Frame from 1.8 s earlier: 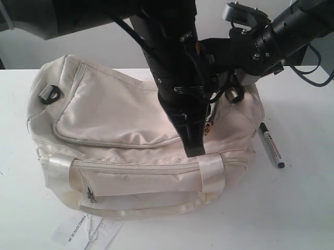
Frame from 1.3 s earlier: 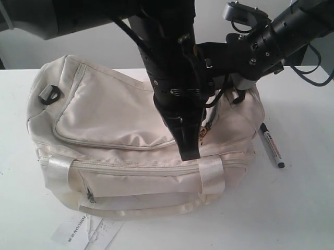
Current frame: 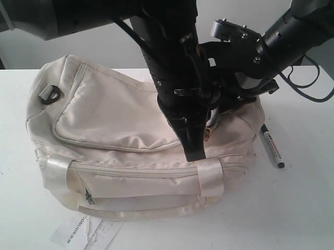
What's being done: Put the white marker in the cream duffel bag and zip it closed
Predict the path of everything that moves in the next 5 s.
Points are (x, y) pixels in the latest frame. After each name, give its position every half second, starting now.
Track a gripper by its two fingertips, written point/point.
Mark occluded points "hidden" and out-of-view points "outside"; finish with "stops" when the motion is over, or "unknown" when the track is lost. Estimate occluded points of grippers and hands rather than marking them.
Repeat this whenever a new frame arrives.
left gripper: (202, 135)/(199, 133) (196, 137)/(193, 135) (195, 137)/(192, 135) (194, 136)/(191, 134) (185, 142)/(182, 140) (182, 142)/(178, 140) (172, 139)/(169, 137) (162, 146)/(159, 144) (154, 144)/(151, 142) (145, 142)/(142, 140) (136, 146)/(133, 144)
right gripper: (217, 110)/(206, 92) (211, 109)/(202, 90) (211, 109)/(202, 90) (211, 108)/(202, 89) (211, 108)/(202, 89) (211, 108)/(202, 89) (211, 107)/(202, 88) stops

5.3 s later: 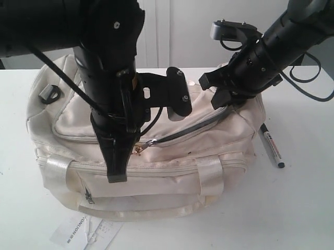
left gripper: (130, 152)/(127, 150) (117, 137)/(114, 135) (116, 134)/(113, 132) (117, 137)/(114, 135) (118, 138)/(115, 136) (119, 139)/(116, 136) (119, 138)/(115, 136) (117, 136)/(114, 134) (111, 132)/(108, 130) (103, 126)/(100, 124) (91, 121)/(88, 119)
right gripper: (213, 107)/(201, 86) (213, 106)/(202, 86) (214, 104)/(204, 86) (211, 105)/(206, 93) (183, 128)/(180, 103) (172, 134)/(171, 113) (171, 134)/(170, 121) (173, 133)/(172, 126) (175, 133)/(174, 126) (177, 132)/(176, 126) (180, 133)/(179, 126)

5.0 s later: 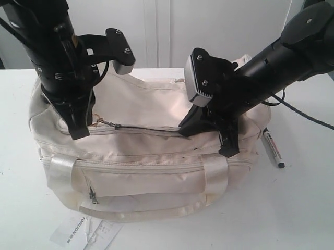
left gripper: (91, 121)/(88, 119) (79, 110)/(77, 108) (61, 117)/(59, 115) (47, 109)/(44, 106) (42, 108)/(40, 105) (39, 108)/(36, 105) (41, 109)/(38, 106) (42, 109)/(39, 107) (42, 109)/(40, 106) (40, 108)/(37, 105) (31, 105)/(29, 103)
right gripper: (180, 133)/(179, 126) (180, 133)/(180, 126) (180, 133)/(180, 126) (180, 133)/(180, 126) (180, 133)/(180, 126) (172, 124)/(174, 113) (133, 100)/(143, 81) (106, 114)/(112, 103) (87, 121)/(92, 115) (83, 116)/(91, 112) (86, 116)/(93, 111)

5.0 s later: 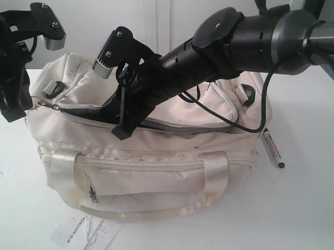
left gripper: (31, 105)/(29, 103) (28, 107)/(26, 105) (25, 102)/(22, 99) (26, 101)/(23, 98) (28, 102)/(25, 98) (29, 102)/(26, 98) (30, 102)/(27, 98) (34, 100)/(31, 97) (37, 98)/(34, 95) (40, 97)/(38, 94) (45, 97)/(42, 93)
right gripper: (86, 116)/(93, 111) (86, 116)/(93, 111) (87, 116)/(94, 112) (90, 117)/(96, 113) (92, 108)/(90, 104) (66, 133)/(62, 129) (70, 127)/(67, 123) (73, 123)/(70, 118) (73, 122)/(70, 117) (74, 123)/(71, 118) (75, 124)/(72, 120)

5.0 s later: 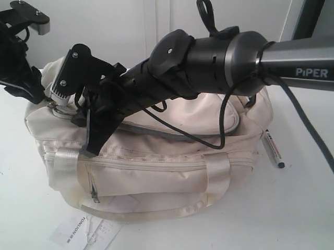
cream duffel bag: (146, 136) (146, 136) (146, 136) (146, 136) (146, 136) (146, 136) (146, 136) (147, 136) (149, 133) (149, 128) (149, 127)
left gripper: (45, 97)/(42, 93) (26, 101)/(25, 84) (50, 109)/(49, 98) (48, 113)/(41, 113) (47, 117)/(32, 128) (48, 120)/(28, 140) (54, 122)/(39, 138) (48, 128)/(43, 134) (49, 127)/(44, 133) (49, 127)/(44, 133) (41, 104)/(38, 110)
right gripper: (75, 124)/(72, 120) (71, 114)/(68, 108) (144, 144)/(140, 139) (136, 148)/(132, 143) (128, 151)/(124, 146) (122, 152)/(118, 147) (122, 139)/(119, 133) (123, 103)/(121, 95) (128, 52)/(130, 43) (138, 17)/(139, 9) (140, 12)/(141, 4)

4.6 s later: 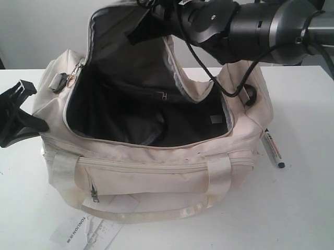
left gripper: (49, 127)/(44, 133) (40, 100)/(37, 107) (31, 73)/(31, 80) (82, 52)/(76, 66) (104, 29)/(105, 55) (106, 22)/(116, 53) (106, 19)/(117, 50) (108, 18)/(117, 45) (112, 22)/(116, 33) (112, 14)/(114, 22) (112, 14)/(114, 21)
right gripper: (141, 12)/(142, 4) (140, 12)/(141, 4) (139, 12)/(140, 4) (139, 13)/(140, 5) (139, 13)/(140, 5) (139, 16)/(139, 6) (149, 40)/(151, 21) (206, 86)/(206, 63) (278, 107)/(267, 92) (284, 126)/(274, 104) (274, 139)/(266, 117)

